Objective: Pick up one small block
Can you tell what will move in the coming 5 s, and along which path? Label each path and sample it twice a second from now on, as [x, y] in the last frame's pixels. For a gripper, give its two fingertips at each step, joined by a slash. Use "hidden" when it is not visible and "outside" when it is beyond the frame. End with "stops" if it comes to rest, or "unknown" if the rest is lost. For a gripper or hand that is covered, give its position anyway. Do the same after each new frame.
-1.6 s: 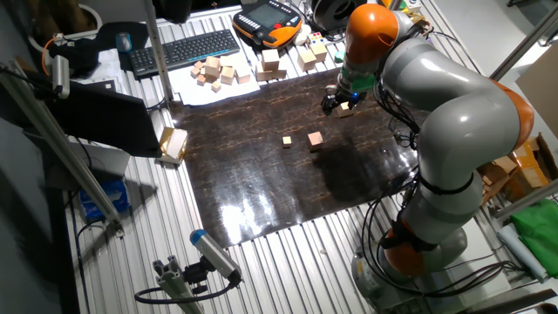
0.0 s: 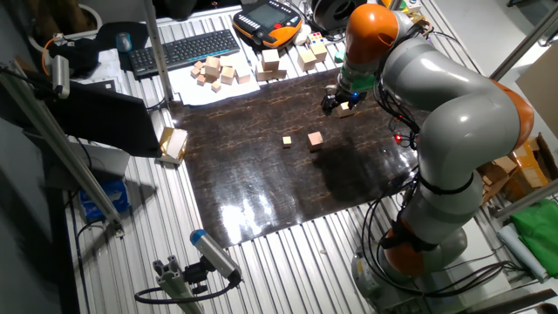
gripper: [326, 113]/[348, 107] [326, 113]/[348, 107] [326, 113]/[348, 107] [330, 115]/[344, 108] [335, 114]/[339, 111] [337, 112]/[337, 112] [337, 112]/[337, 112] [337, 112]/[337, 112] [336, 113]/[336, 113] [337, 113]/[337, 113] [321, 114]/[329, 112]

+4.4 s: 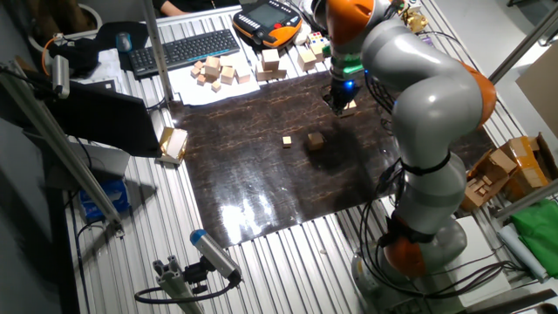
pinkish wooden cube: [316, 141] [316, 141] [316, 141] [316, 141] [316, 141] [316, 141] [316, 141] [316, 136] [322, 120] [329, 113] [334, 105]
gripper: [337, 113]/[337, 113] [329, 113]/[333, 112] [314, 119]/[328, 116] [307, 127]/[327, 122] [303, 135]/[323, 130] [304, 138]/[324, 133] [305, 141]/[322, 137] [308, 141]/[320, 137] [312, 126]/[323, 122] [319, 115]/[331, 111] [323, 109]/[336, 105]

